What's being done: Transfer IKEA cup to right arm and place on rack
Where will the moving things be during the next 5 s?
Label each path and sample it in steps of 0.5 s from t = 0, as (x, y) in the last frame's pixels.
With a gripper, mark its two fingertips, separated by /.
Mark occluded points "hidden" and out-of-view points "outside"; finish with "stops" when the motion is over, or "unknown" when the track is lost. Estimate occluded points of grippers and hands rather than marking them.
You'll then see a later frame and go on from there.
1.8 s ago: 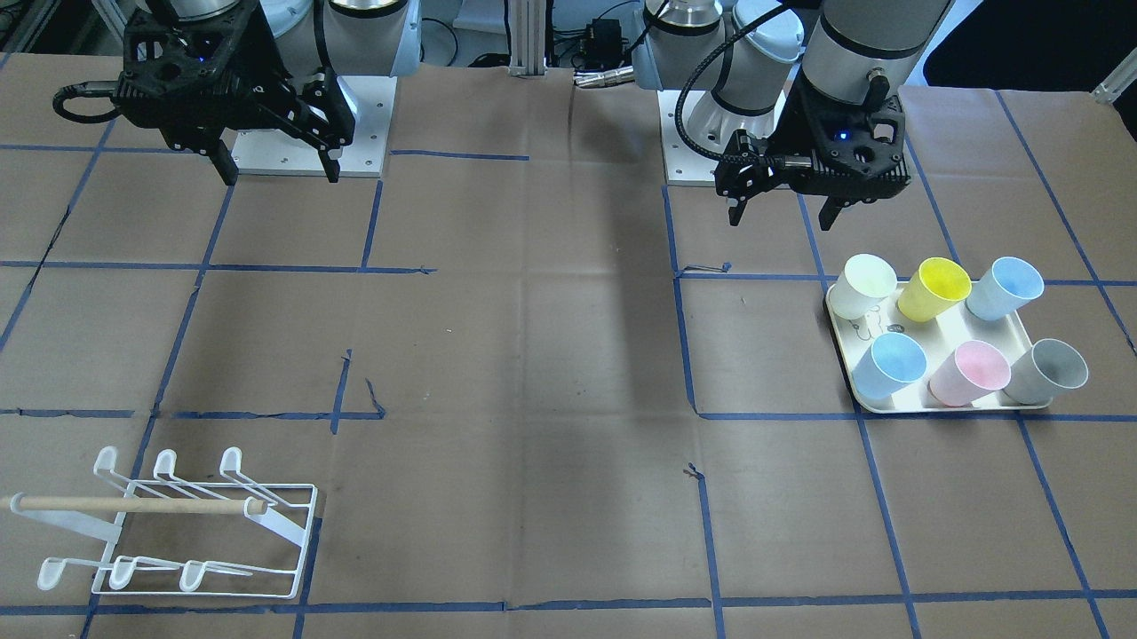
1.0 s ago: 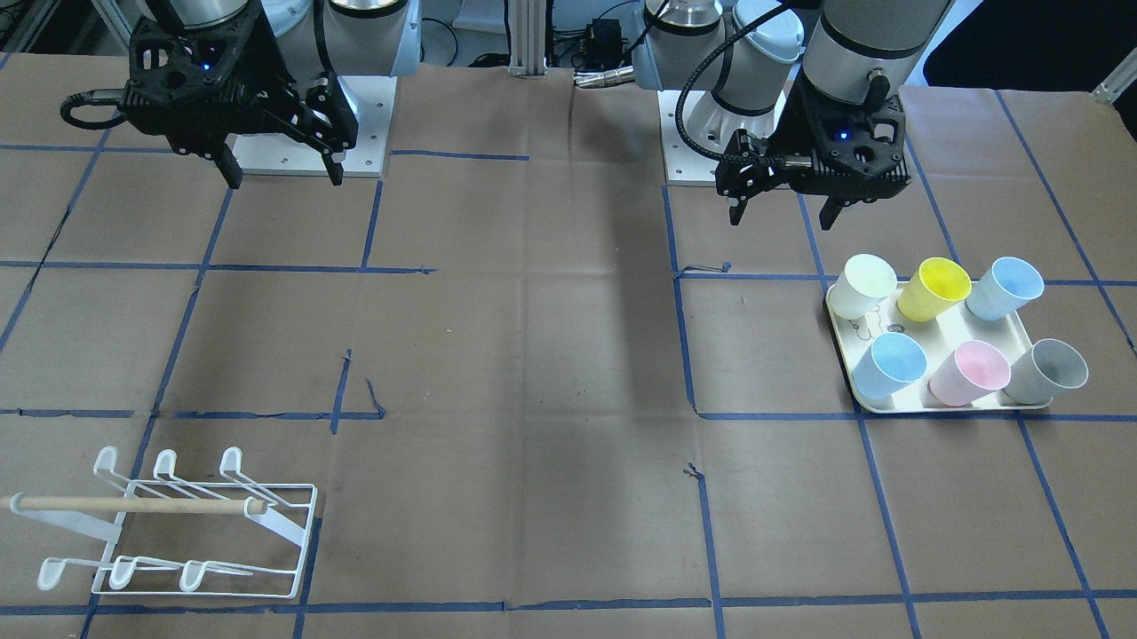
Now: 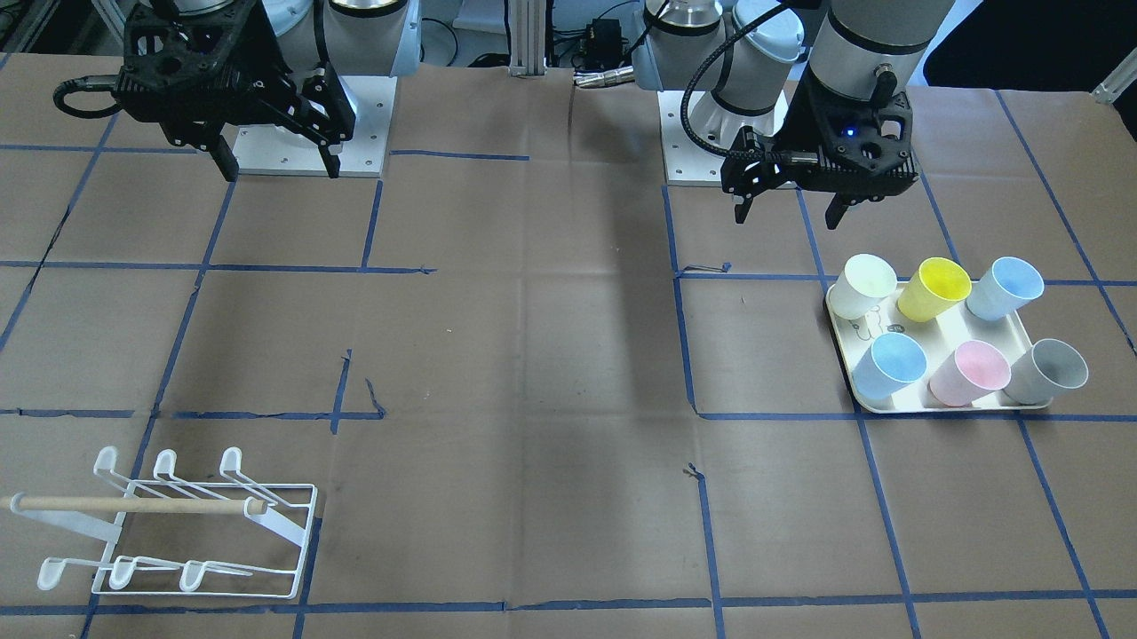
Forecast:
light blue cup: (888, 366) (888, 366) (888, 366) (888, 366) (888, 366) (888, 366) (888, 366) (888, 366) (897, 360) (926, 341) (955, 323)
robot's left gripper: (825, 224)/(743, 219) (881, 232)/(798, 226) (969, 240)/(889, 234) (992, 266)/(915, 262) (968, 315)/(896, 311) (934, 348)/(868, 345) (900, 361)/(840, 357) (895, 362)/(840, 359) (875, 364)/(866, 364) (887, 355)/(885, 355) (930, 310)/(928, 310)
robot's right gripper: (333, 173)/(241, 176) (335, 173)/(243, 176) (335, 174)/(243, 176) (344, 178)/(253, 182) (363, 212)/(274, 218) (394, 259)/(319, 270) (402, 259)/(359, 279) (420, 233)/(406, 262) (427, 223)/(417, 254) stops

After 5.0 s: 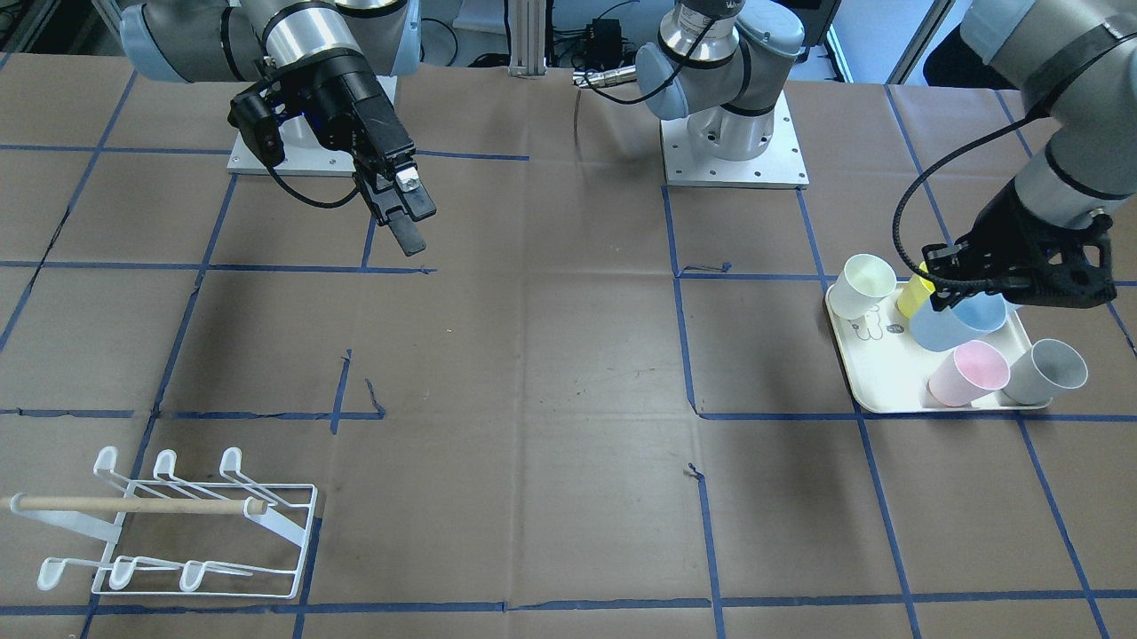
light blue cup: (958, 321) (976, 330) (932, 365) (859, 372) (775, 359) (687, 366) (599, 383) (536, 324) (519, 305) (508, 291) (499, 280)
robot's left gripper: (935, 307)/(933, 307) (963, 300)/(961, 300) (922, 340)/(920, 339) (852, 327)/(851, 326) (772, 307)/(771, 306) (687, 342)/(685, 340) (599, 341)/(598, 339) (535, 281)/(534, 280) (516, 254)/(515, 253) (506, 246)/(505, 244) (506, 246)/(505, 244)
robot's right gripper: (425, 221)/(418, 252) (420, 220)/(415, 251) (416, 222)/(412, 253) (402, 230)/(402, 258) (402, 235)/(403, 260) (397, 244)/(413, 259) (417, 249)/(430, 257) (433, 241)/(447, 248) (442, 249)/(454, 254) (462, 256)/(469, 255) (465, 262)/(471, 259)

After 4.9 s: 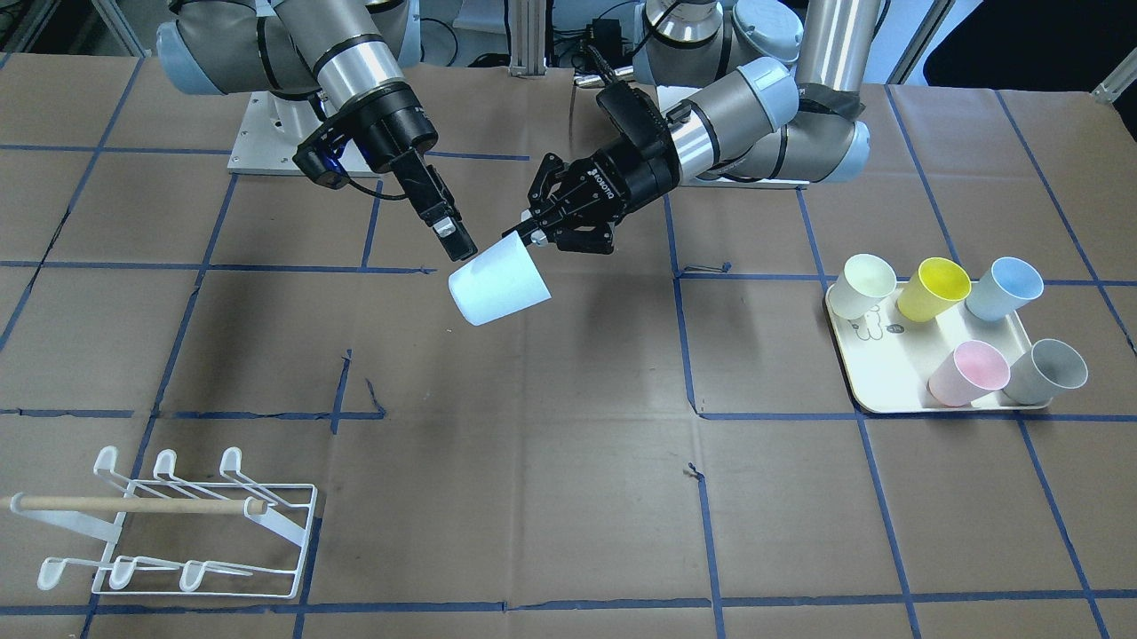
robot's left gripper: (506, 246)/(505, 244) (506, 246)/(505, 244) (506, 246)/(505, 244) (506, 246)/(505, 244) (506, 245)/(505, 244) (506, 246)/(505, 244) (507, 245)/(506, 244) (507, 245)/(506, 244) (508, 248)/(506, 243) (529, 267)/(501, 224) (604, 302)/(553, 241)
robot's right gripper: (464, 260)/(471, 257) (467, 275)/(473, 270) (470, 292)/(476, 284) (483, 301)/(486, 291) (486, 302)/(488, 292) (485, 303)/(488, 293) (486, 304)/(489, 295) stops

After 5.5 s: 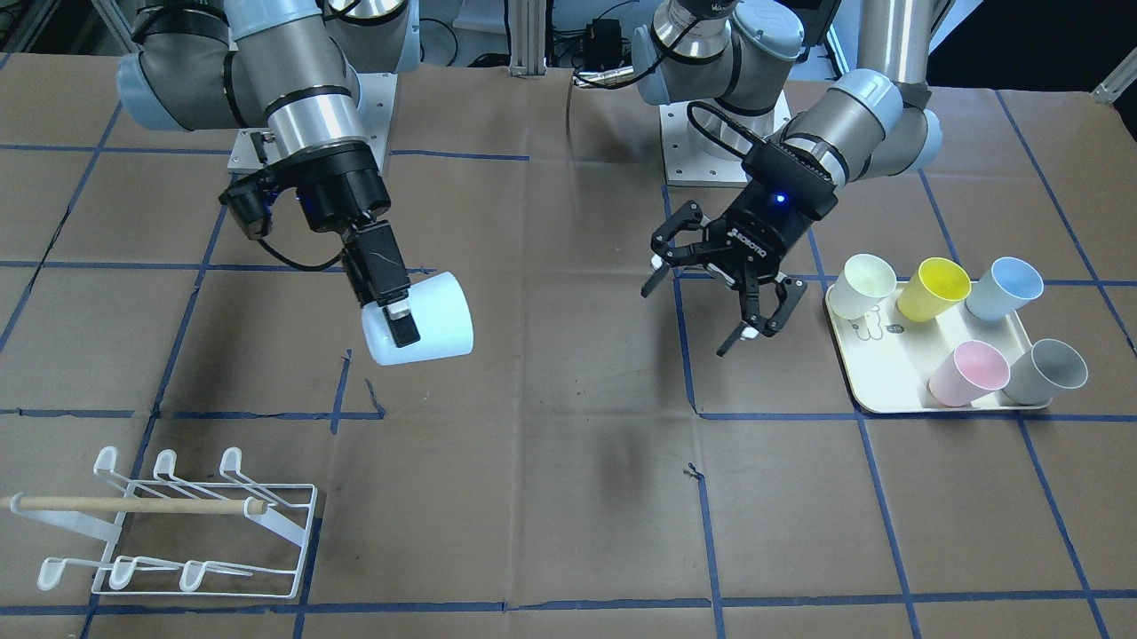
light blue cup: (418, 319) (278, 414) (138, 509) (137, 549) (155, 570) (184, 575) (202, 579) stops
robot's left gripper: (729, 360)/(657, 309) (821, 412)/(738, 381) (818, 405)/(737, 389) (819, 366)/(737, 356) (852, 281)/(766, 275) (840, 217)/(757, 214) (842, 210)/(764, 206) (887, 205)/(815, 202) (926, 212)/(859, 210) (920, 241)/(854, 239) (898, 259)/(839, 258)
robot's right gripper: (396, 348)/(383, 350) (247, 414)/(206, 414) (137, 537)/(76, 531) (120, 600)/(51, 595) (164, 591)/(103, 584) (171, 595)/(111, 586) (188, 588)/(107, 576) (180, 578)/(92, 568) (169, 508)/(65, 507) (221, 402)/(129, 412) (329, 317)/(290, 344)

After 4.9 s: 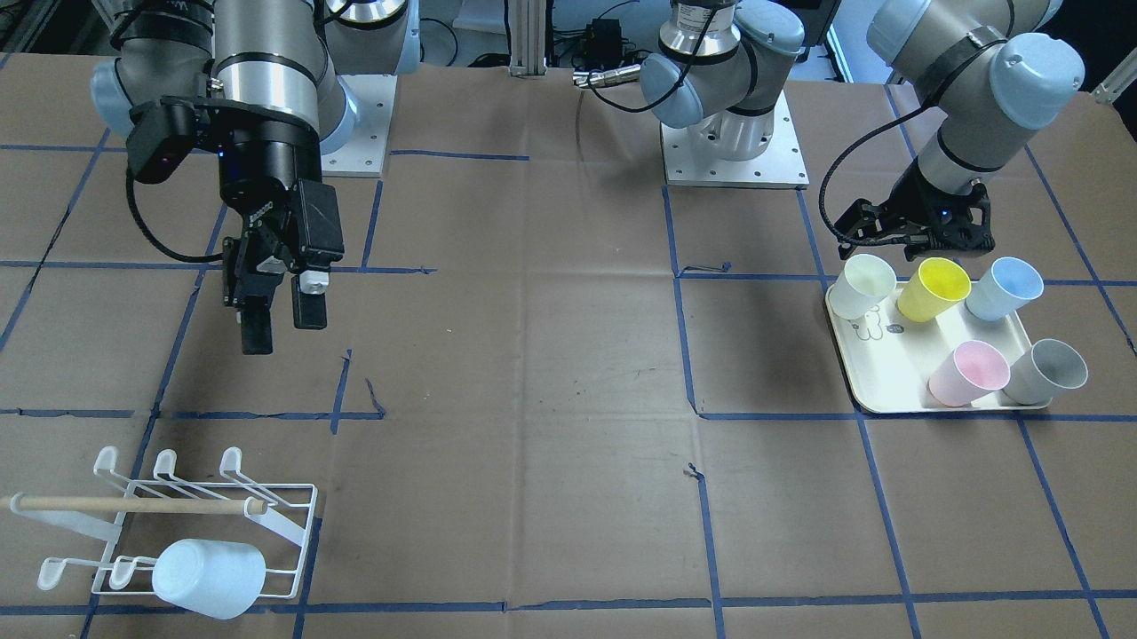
white cup: (863, 286) (863, 286) (864, 286) (865, 287) (867, 287) (902, 270) (928, 268) (931, 297) (934, 325) (853, 345) (737, 361)
robot's left gripper: (903, 256)/(843, 255) (882, 270)/(826, 269) (874, 276)/(819, 274) (869, 276)/(829, 274) (849, 279)/(847, 279) (875, 271)/(874, 271) (923, 231)/(921, 231) (941, 249)/(939, 249) (910, 298)/(908, 297) (802, 327)/(800, 325) (685, 324)/(684, 322)
robot's right gripper: (308, 330)/(259, 354) (374, 289)/(360, 322) (375, 290)/(373, 322) (375, 291)/(373, 323) (373, 290)/(371, 322) (374, 294)/(372, 324) (375, 296)/(373, 326) stops

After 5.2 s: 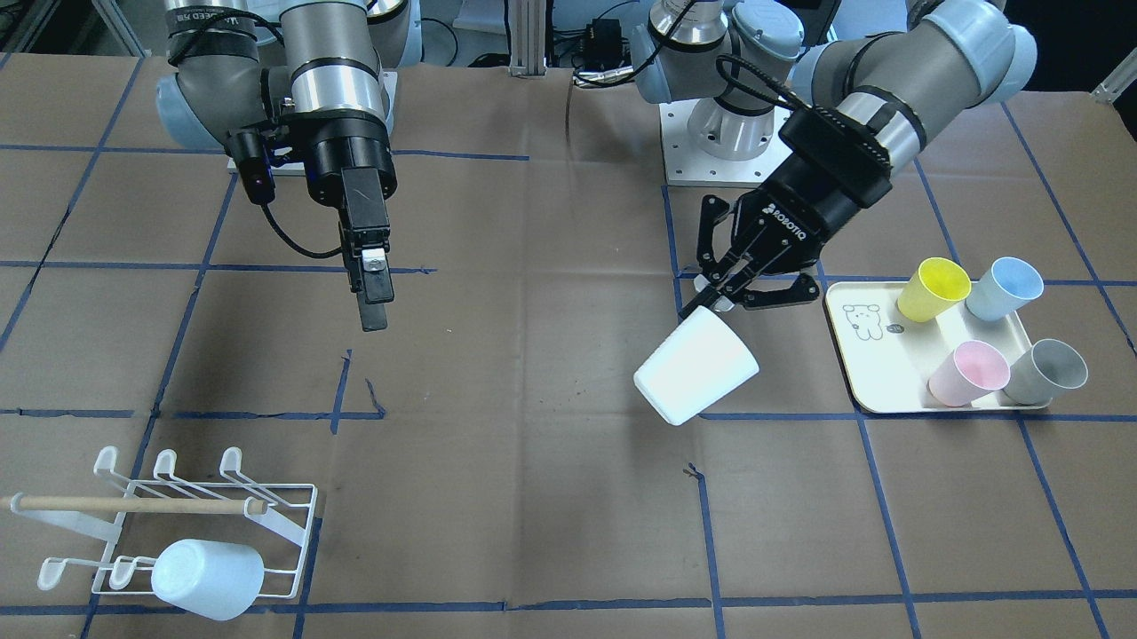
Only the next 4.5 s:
white cup: (695, 367) (647, 343) (599, 318) (552, 295) stops
robot's left gripper: (655, 313)/(654, 311) (598, 278)/(597, 277) (556, 264)/(555, 263) (554, 259)/(553, 258) stops
robot's right gripper: (386, 309)/(382, 329) (449, 299)/(444, 311) (470, 281)/(474, 288) (468, 275)/(474, 279) (483, 269)/(490, 272) (506, 277)/(509, 276) (519, 294)/(522, 290) (527, 306)/(528, 301) stops

